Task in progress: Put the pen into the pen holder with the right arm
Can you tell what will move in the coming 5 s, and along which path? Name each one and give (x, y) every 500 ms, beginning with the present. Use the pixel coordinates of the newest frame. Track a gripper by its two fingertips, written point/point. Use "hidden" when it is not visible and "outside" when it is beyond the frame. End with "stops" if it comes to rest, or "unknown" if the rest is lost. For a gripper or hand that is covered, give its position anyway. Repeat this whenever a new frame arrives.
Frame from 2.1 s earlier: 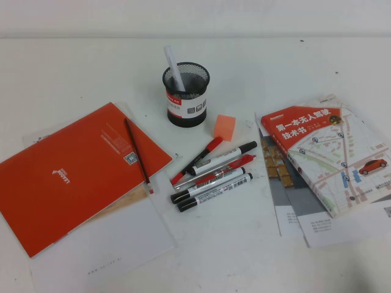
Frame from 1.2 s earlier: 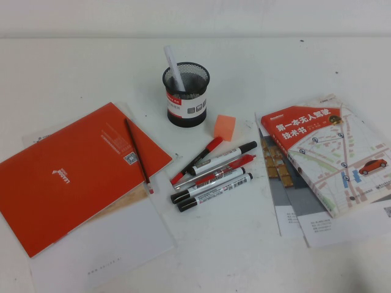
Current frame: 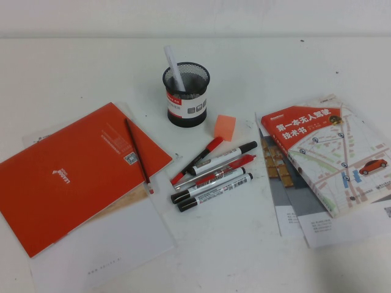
red and black pencil: (139, 156) (139, 156) (139, 156) (139, 156) (139, 156) (139, 156) (132, 148) (116, 128) (101, 108) (92, 92) (94, 92)
robot's right gripper: outside outside (349, 186)/(349, 186) (252, 173)/(252, 173) (177, 156)/(177, 155) (143, 181)/(154, 173) (143, 180)/(155, 172) (142, 171)/(143, 170) (116, 127)/(117, 127) (111, 113)/(113, 112) (117, 118)/(118, 117)

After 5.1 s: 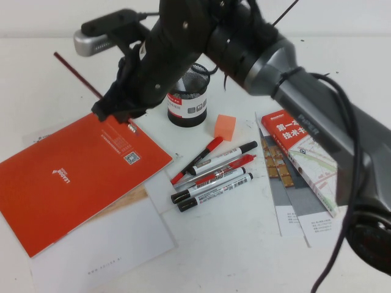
red and black pencil: (95, 92) (123, 89) (162, 47) (200, 4) (187, 44) (193, 69) stops
robot's right gripper: (120, 115)/(122, 114) (146, 110)/(147, 109) (179, 61)/(181, 60) (199, 25)/(201, 24) (185, 53)/(188, 53) (186, 62)/(193, 61) (255, 61)/(255, 61) (352, 140)/(353, 140) outside outside outside

